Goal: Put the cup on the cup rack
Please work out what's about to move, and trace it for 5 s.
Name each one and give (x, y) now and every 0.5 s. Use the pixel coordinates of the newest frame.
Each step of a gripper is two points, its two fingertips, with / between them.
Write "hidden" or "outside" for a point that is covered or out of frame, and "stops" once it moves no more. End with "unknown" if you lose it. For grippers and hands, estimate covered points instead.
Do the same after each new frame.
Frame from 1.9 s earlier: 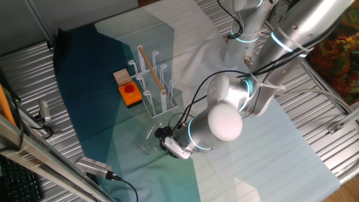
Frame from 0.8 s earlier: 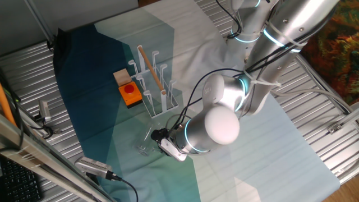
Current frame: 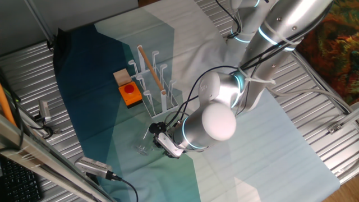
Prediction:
clear cup with handle: (149, 139) (149, 139) (148, 139) (148, 139) (143, 142) (140, 145) (138, 148) stops
gripper: (163, 153)/(156, 146) (163, 152)/(156, 146) (163, 152)/(156, 146) (162, 153)/(155, 146) (159, 152)/(156, 149) (159, 152)/(155, 149) (157, 150)/(157, 150) (156, 151)/(156, 151) (156, 154)/(154, 153) stops

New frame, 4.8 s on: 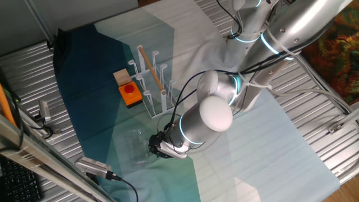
clear cup with handle: (137, 147) (137, 147) (137, 147) (137, 147) (137, 147) (137, 148) (136, 148) (136, 149) (136, 151) (135, 153) (135, 154)

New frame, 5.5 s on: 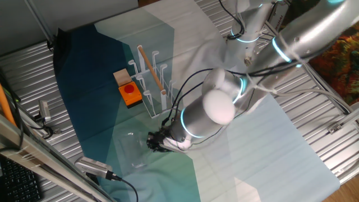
clear cup with handle: (134, 151) (134, 153) (135, 153) (136, 152) (138, 151) (140, 151) (142, 151) (147, 149) (153, 145) (155, 144) (155, 144)
gripper: (154, 150)/(152, 149) (154, 155)/(152, 154) (155, 153)/(152, 153) (155, 153)/(153, 152) (157, 152)/(155, 152) (160, 152)/(158, 151) (163, 150)/(161, 149) (168, 148)/(165, 147) (173, 144)/(171, 143) stops

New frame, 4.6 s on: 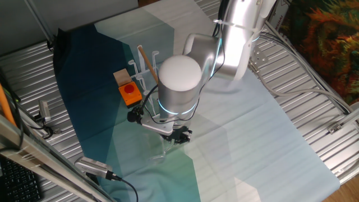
clear cup with handle: (155, 144) (155, 144) (155, 142) (154, 141) (153, 141) (152, 142) (145, 136) (143, 128) (141, 119) (140, 113) (140, 111)
gripper: (174, 143)/(172, 142) (175, 142)/(172, 141) (174, 143)/(171, 142) (174, 142)/(172, 141) (174, 143)/(171, 141) (171, 143)/(169, 142) (166, 137)/(163, 136) (164, 129)/(162, 128) (164, 117)/(161, 116) (161, 111)/(159, 110) (162, 110)/(159, 109)

